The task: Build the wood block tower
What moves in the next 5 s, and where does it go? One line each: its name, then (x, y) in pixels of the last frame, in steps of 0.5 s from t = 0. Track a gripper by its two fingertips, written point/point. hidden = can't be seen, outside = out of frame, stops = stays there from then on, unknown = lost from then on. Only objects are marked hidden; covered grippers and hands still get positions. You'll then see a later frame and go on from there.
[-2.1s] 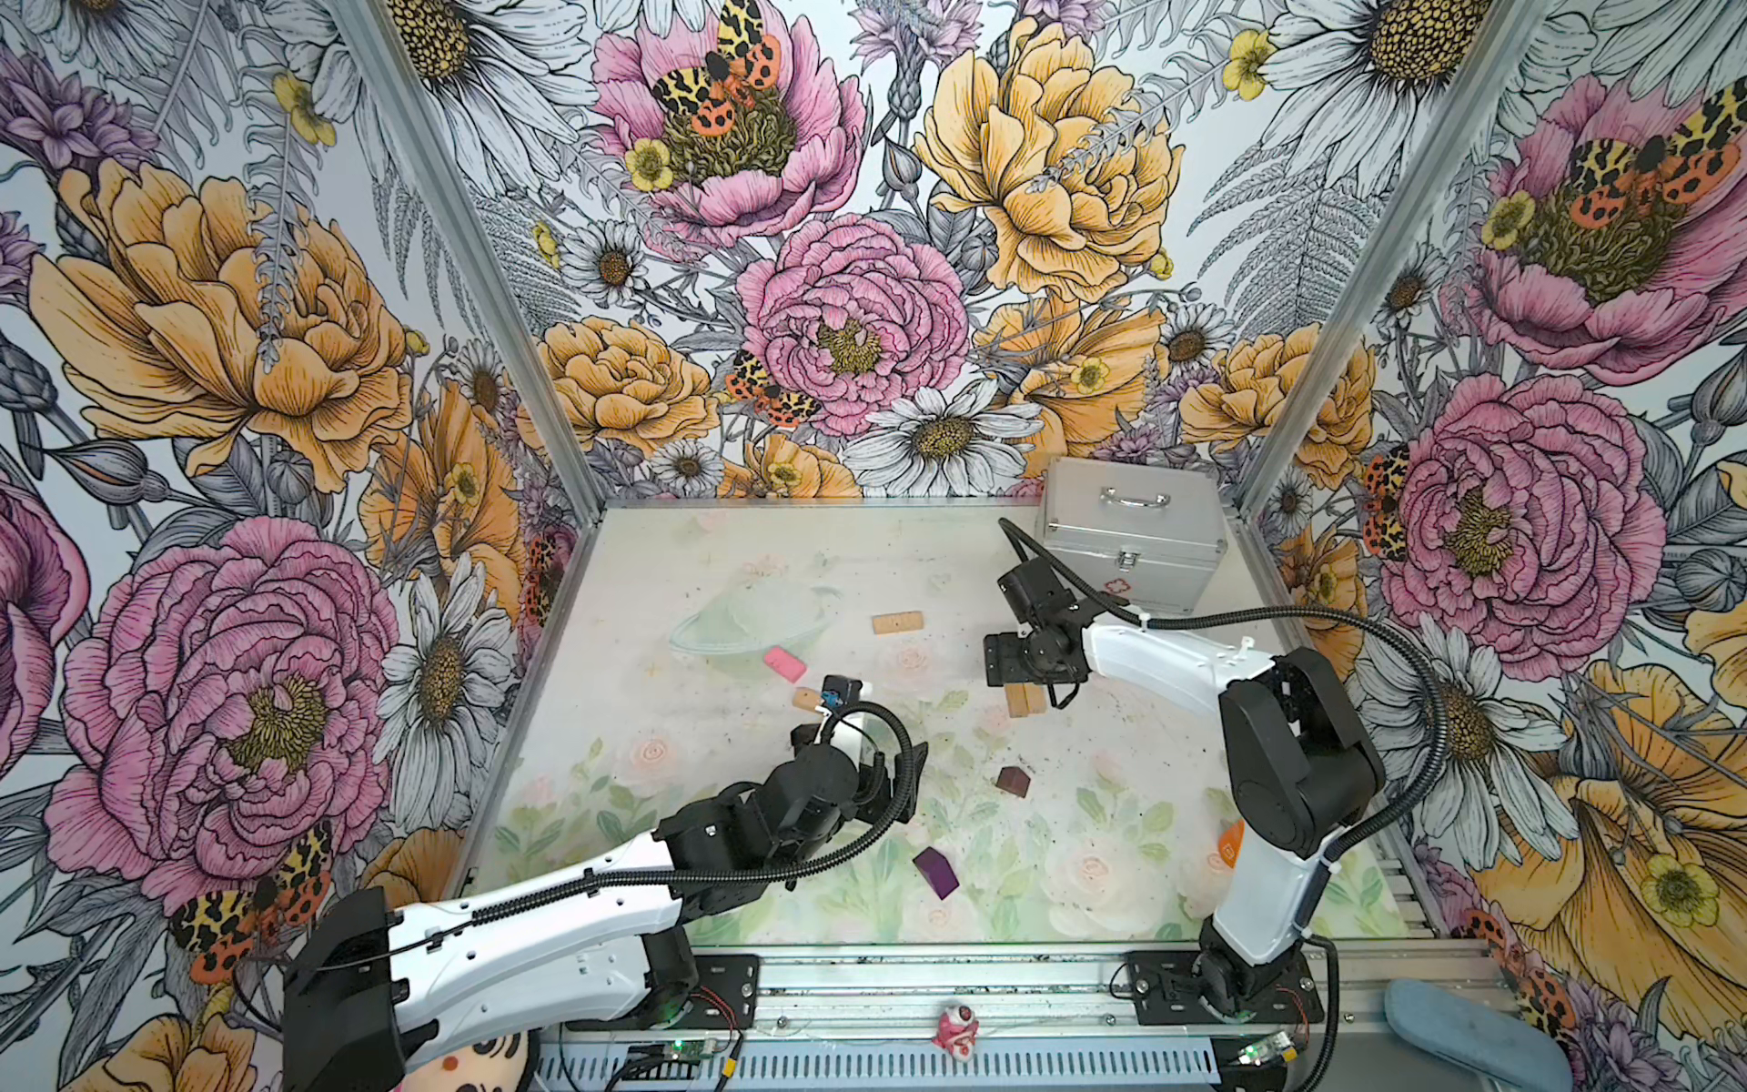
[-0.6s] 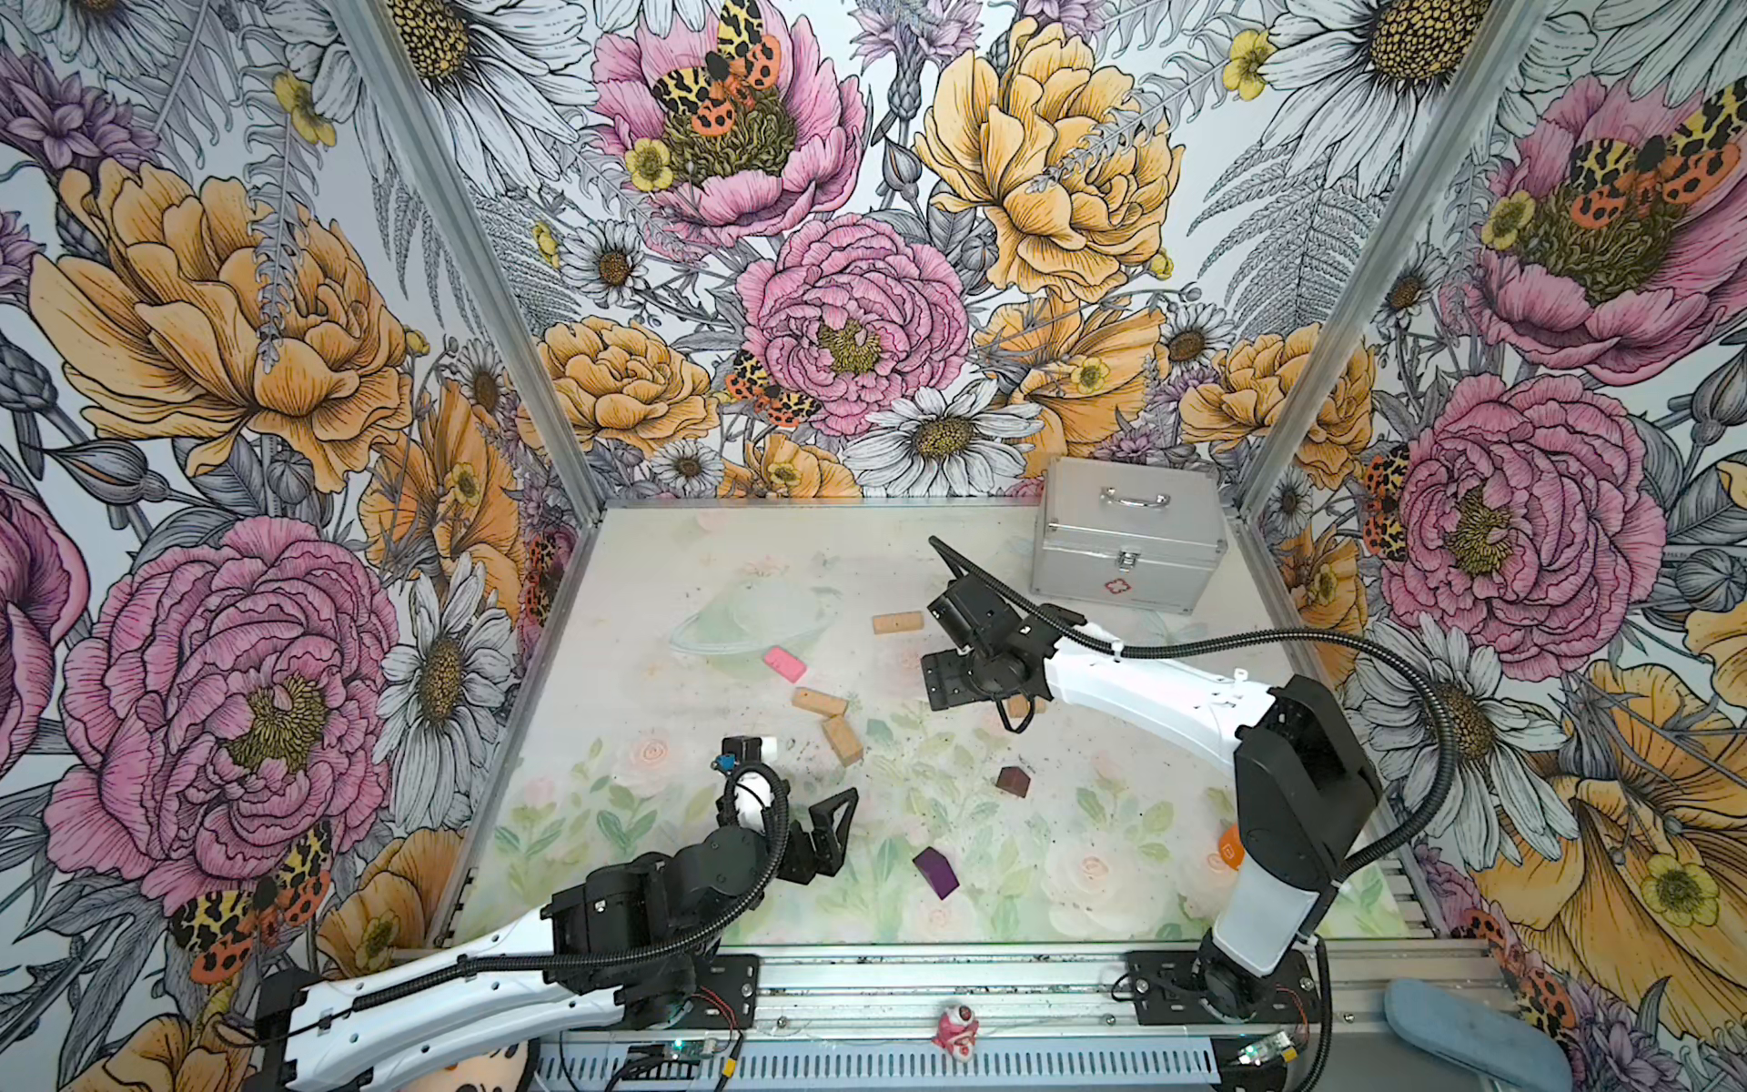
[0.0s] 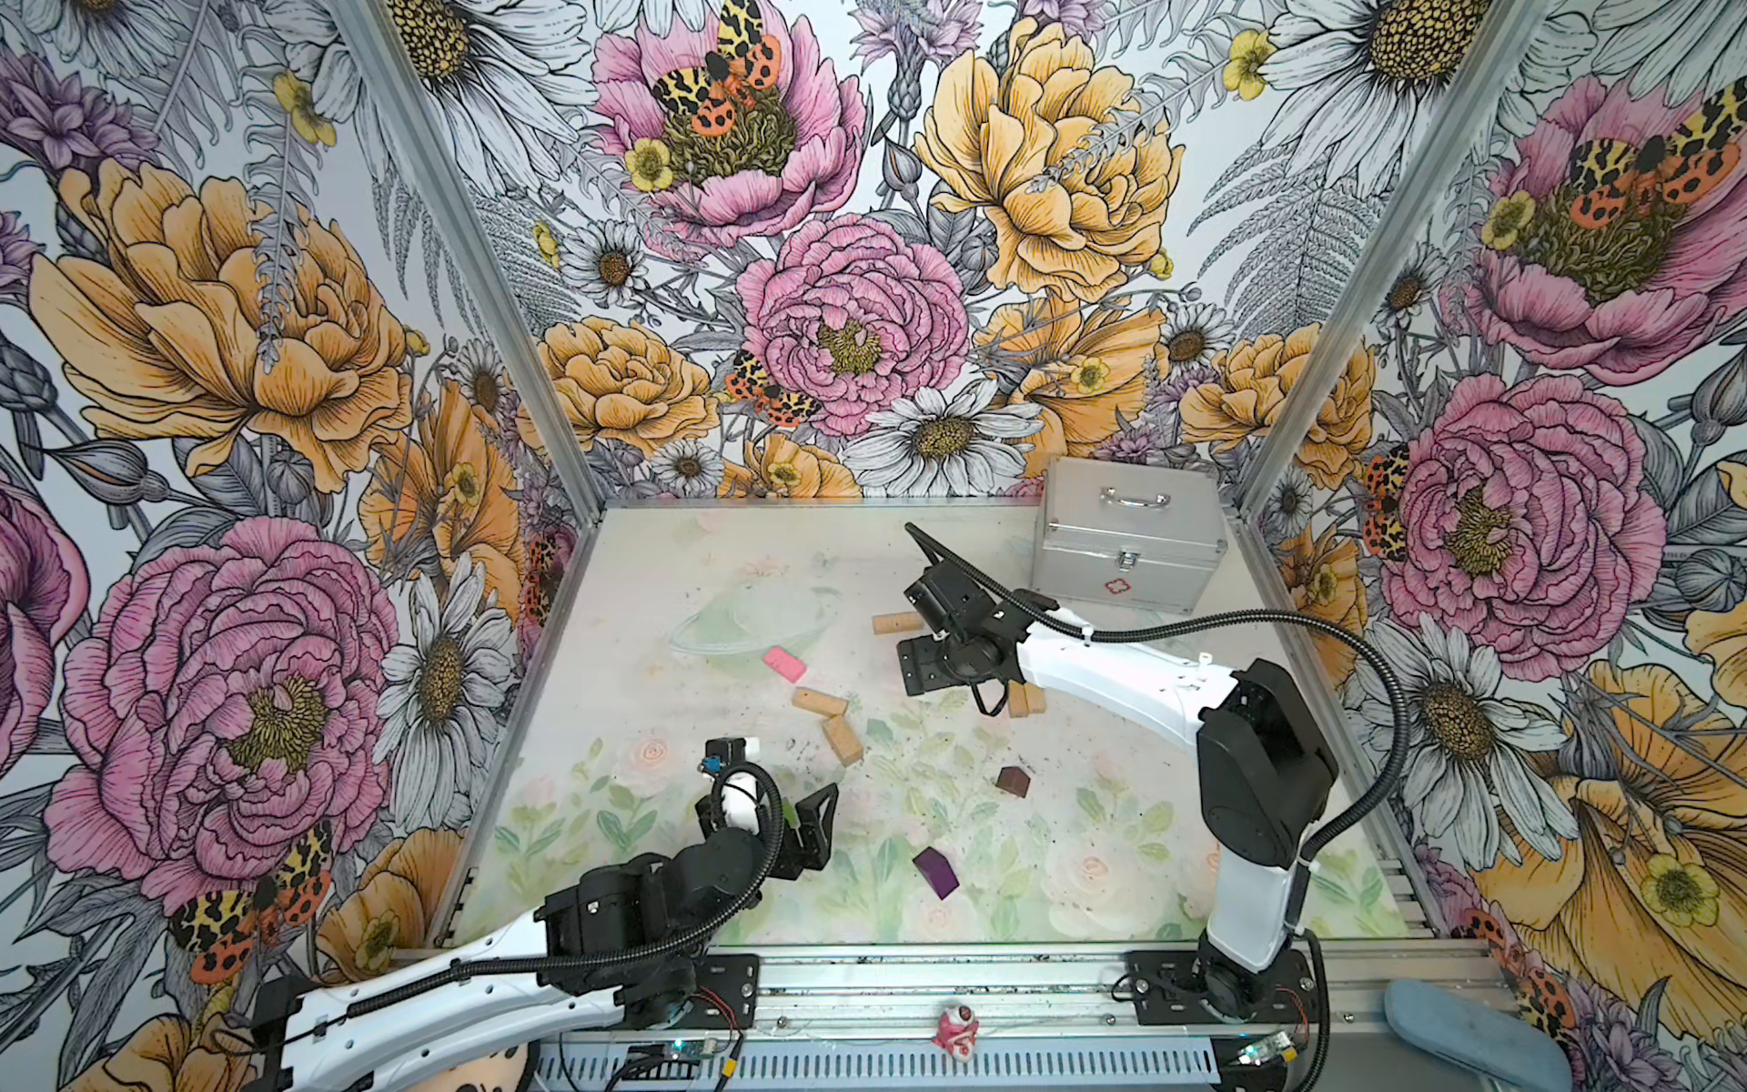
pink block: (783, 663) (783, 663) hidden hidden hidden hidden hidden hidden hidden hidden (950, 732)
robot's left gripper: (766, 784)/(835, 789) (732, 730)/(802, 712) (759, 680)/(819, 664) (768, 677)/(821, 661) (779, 667)/(824, 653) (792, 657)/(817, 651) (828, 661)/(847, 659) (894, 670)/(913, 674) (937, 701)/(957, 708) (935, 727)/(969, 739) (903, 693)/(953, 702)
robot's right gripper: (909, 671)/(969, 659) (932, 650)/(997, 641) (949, 651)/(1014, 643) (985, 640)/(1051, 638) (1004, 635)/(1069, 637) (1016, 644)/(1082, 647) (1027, 649)/(1094, 653) (1051, 664)/(1120, 670) (1075, 683)/(1147, 690) stops

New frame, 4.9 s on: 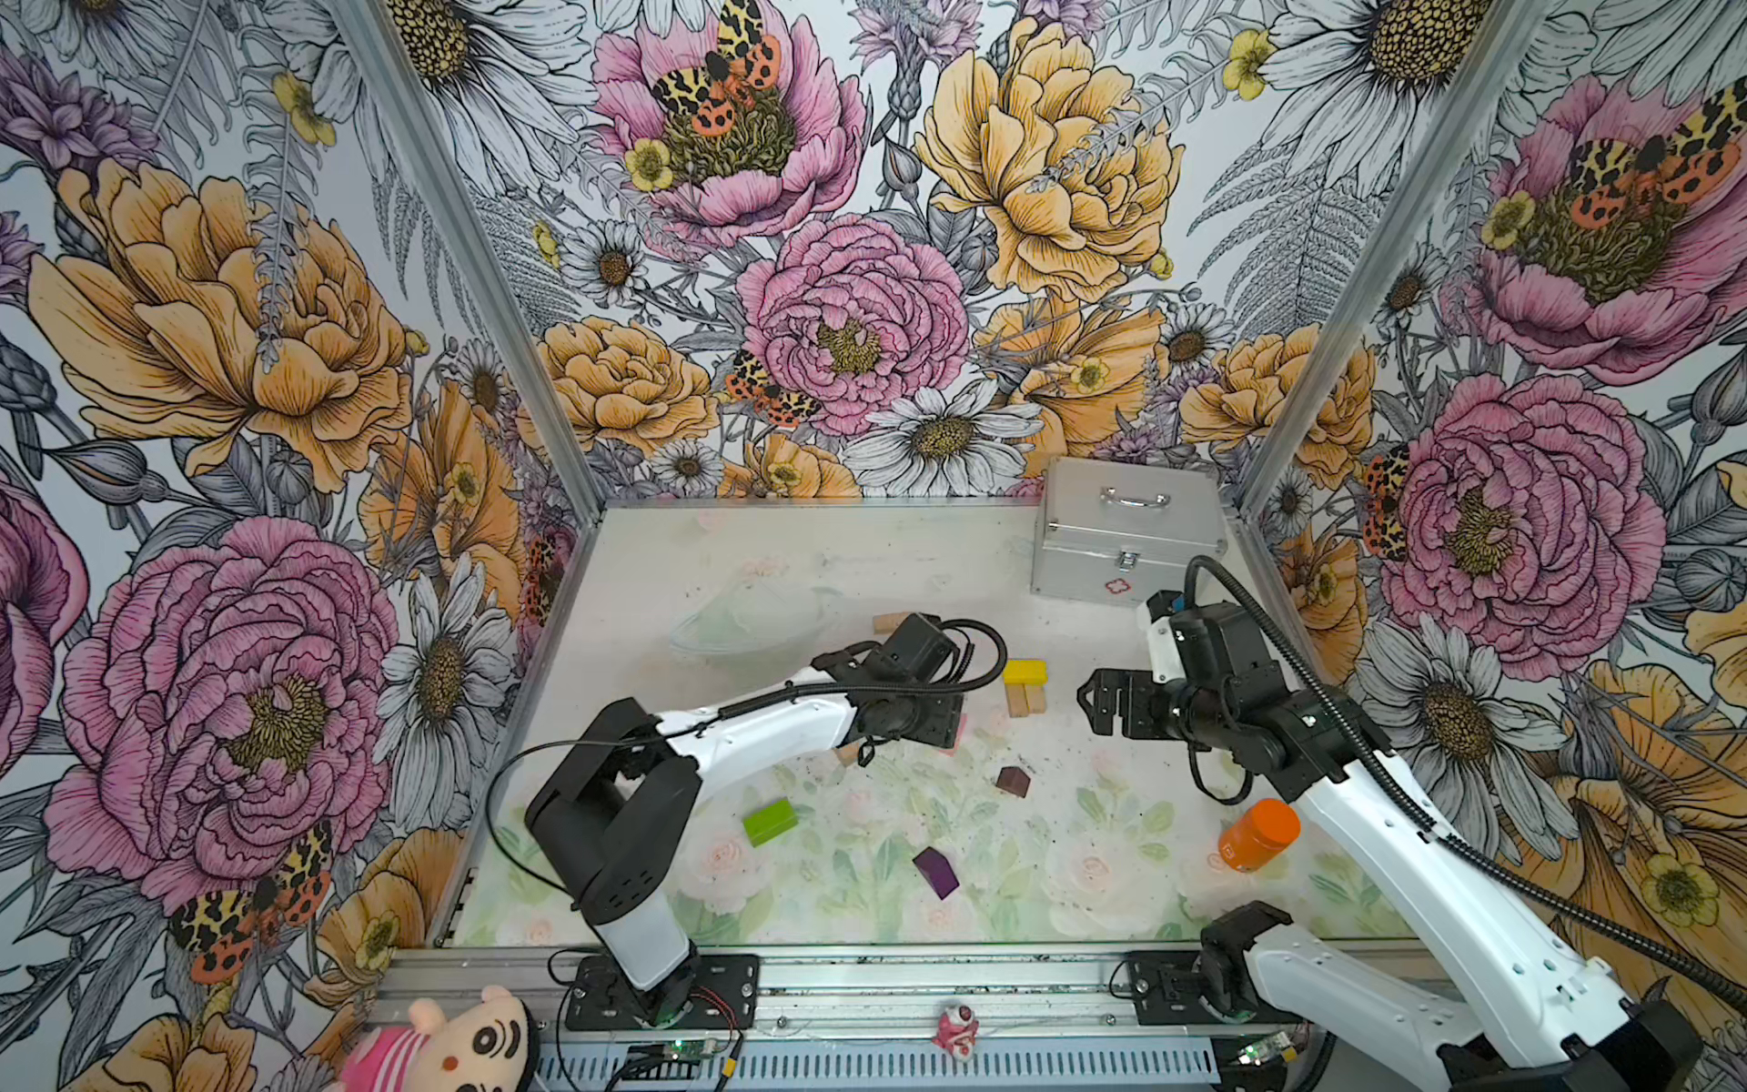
robot's left gripper: (910, 711)/(958, 722) (846, 710)/(901, 717) (796, 744)/(860, 752) (791, 760)/(855, 767) stops
robot's right gripper: (1081, 695)/(1154, 699) (1002, 715)/(1064, 695) (951, 729)/(1003, 695) (930, 755)/(969, 715) (936, 760)/(972, 714) (936, 755)/(969, 707) (944, 736)/(967, 706) (939, 724)/(970, 702) (937, 717)/(978, 701) (941, 718)/(979, 704) (949, 701)/(987, 689)

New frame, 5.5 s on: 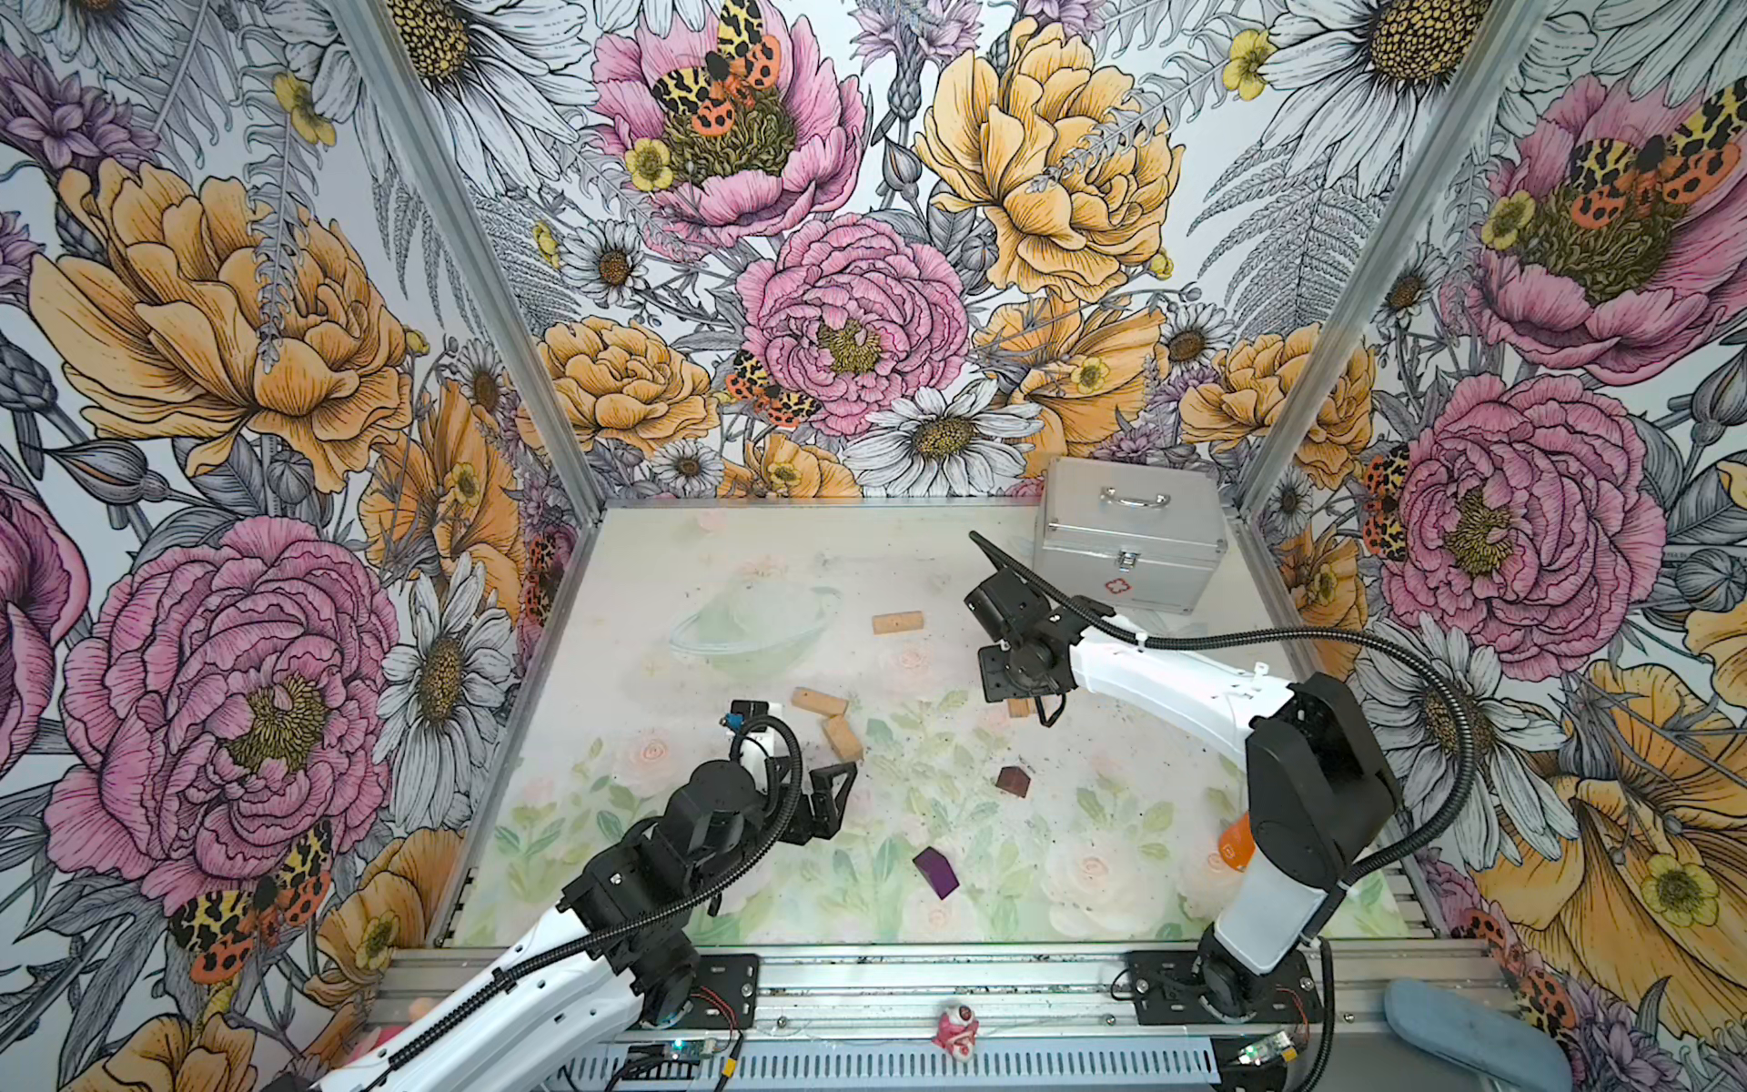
robot's left gripper: (791, 761)/(854, 769) (794, 762)/(858, 769) (795, 758)/(859, 766) (796, 758)/(860, 766) (796, 758)/(860, 766) (796, 757)/(860, 765) (796, 754)/(861, 762) (799, 751)/(865, 760) (825, 757)/(888, 775) (863, 772)/(921, 806) (867, 770)/(925, 805)

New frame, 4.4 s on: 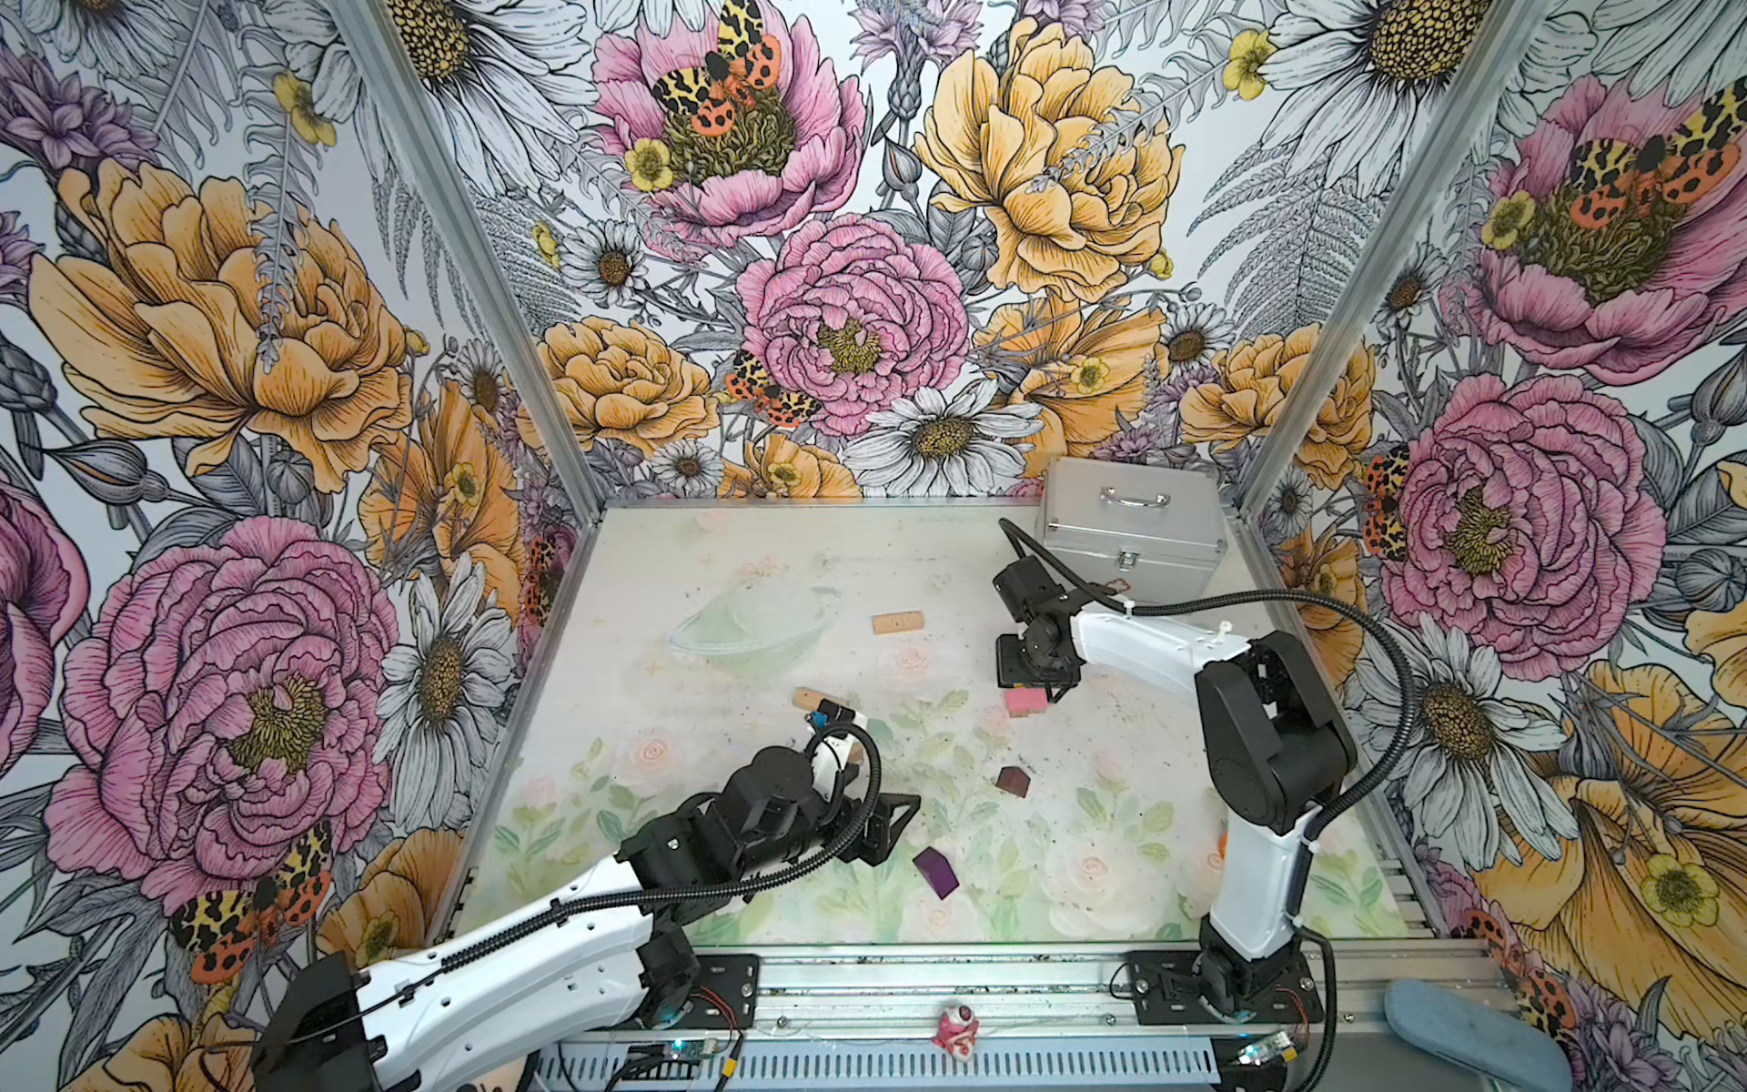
robot's left gripper: (860, 770)/(917, 803) (867, 770)/(925, 805) (870, 766)/(928, 802) (883, 777)/(942, 819) (864, 775)/(929, 807) (833, 763)/(902, 783) (803, 746)/(873, 752) (794, 741)/(864, 743) (778, 727)/(847, 722) (775, 720)/(842, 713) (765, 727)/(831, 720)
robot's right gripper: (1006, 676)/(1045, 676) (1006, 679)/(1046, 679) (999, 648)/(1061, 648) (1044, 688)/(1075, 689) (1046, 729)/(1070, 729) (1020, 712)/(1051, 712) (991, 677)/(1034, 674) (939, 631)/(982, 625) (898, 598)/(934, 596) (892, 600)/(926, 599) (889, 615)/(923, 612)

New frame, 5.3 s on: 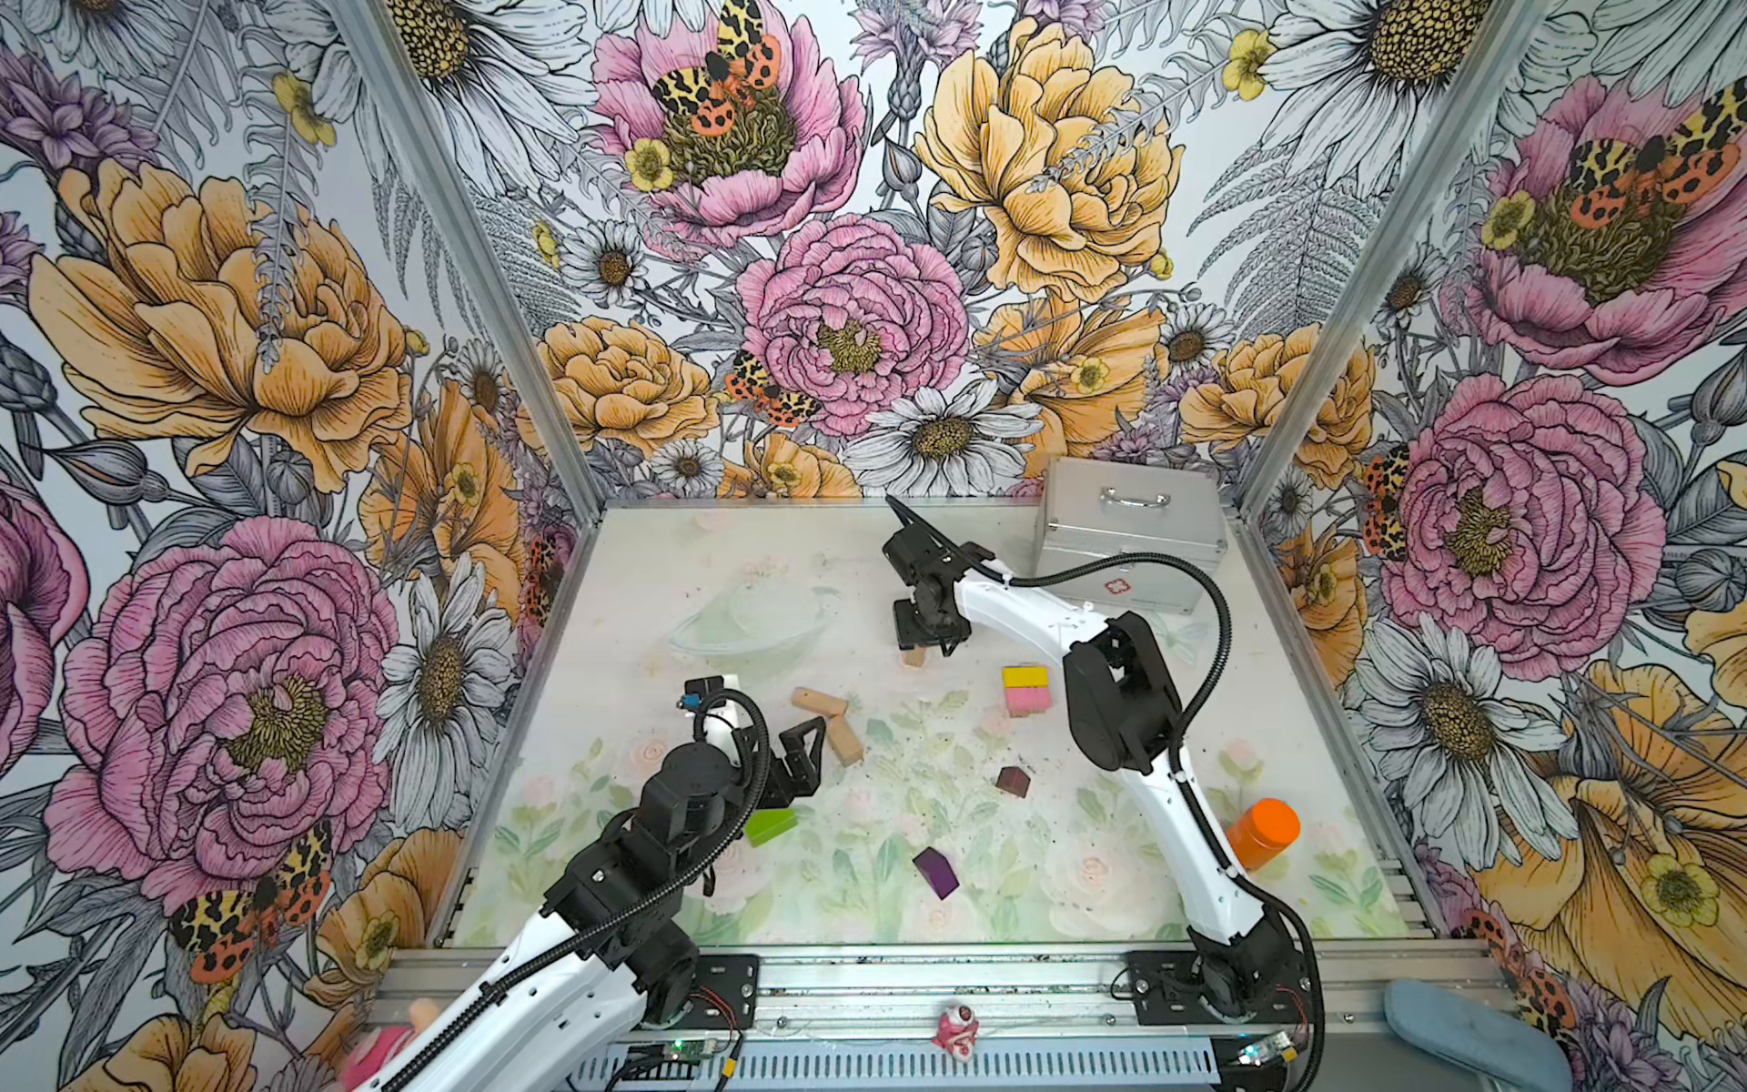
robot's left gripper: (758, 729)/(822, 723) (751, 746)/(810, 740) (759, 757)/(820, 753) (768, 763)/(831, 757) (788, 746)/(854, 743) (790, 740)/(855, 737) (787, 736)/(850, 734) (786, 739)/(849, 736) (785, 743)/(849, 742) (803, 753)/(868, 757) (829, 759)/(897, 769)
robot's right gripper: (905, 639)/(938, 635) (929, 679)/(966, 671) (915, 660)/(952, 652) (908, 650)/(943, 644) (909, 650)/(942, 644) (916, 650)/(935, 646) (918, 652)/(934, 649) (922, 644)/(938, 642) (956, 630)/(973, 628) (1019, 661)/(1037, 659) (1026, 681)/(1043, 680)

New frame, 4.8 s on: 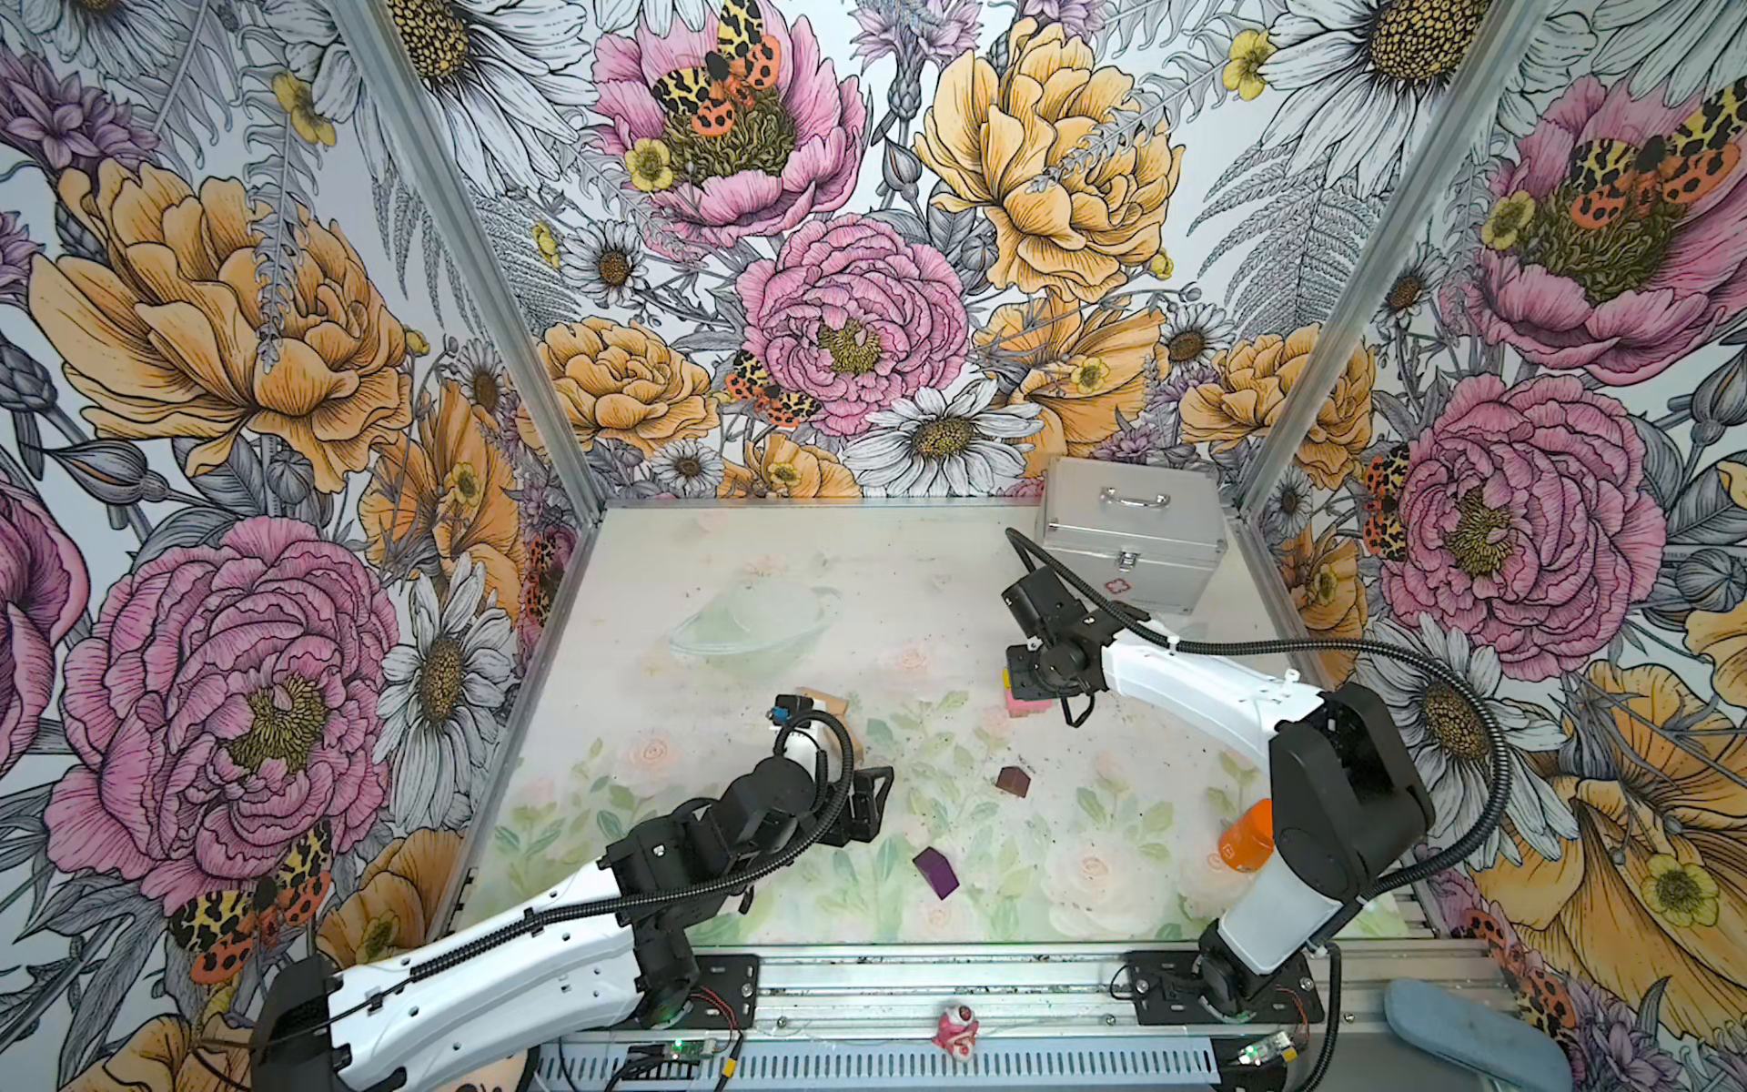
robot's left gripper: (823, 764)/(890, 773) (828, 757)/(896, 766) (828, 756)/(896, 764) (827, 757)/(896, 765) (826, 758)/(894, 766) (826, 757)/(894, 765) (825, 757)/(894, 765) (817, 756)/(884, 764) (800, 786)/(866, 792) (776, 795)/(842, 797) (758, 787)/(823, 782)
robot's right gripper: (1026, 680)/(1043, 678) (1021, 678)/(1038, 677) (1016, 687)/(1033, 686) (1015, 688)/(1032, 687) (1015, 688)/(1032, 687) (1013, 691)/(1032, 690) (1010, 691)/(1035, 690) (1004, 665)/(1037, 664) (946, 663)/(979, 657) (868, 672)/(902, 661) (818, 698)/(852, 681)

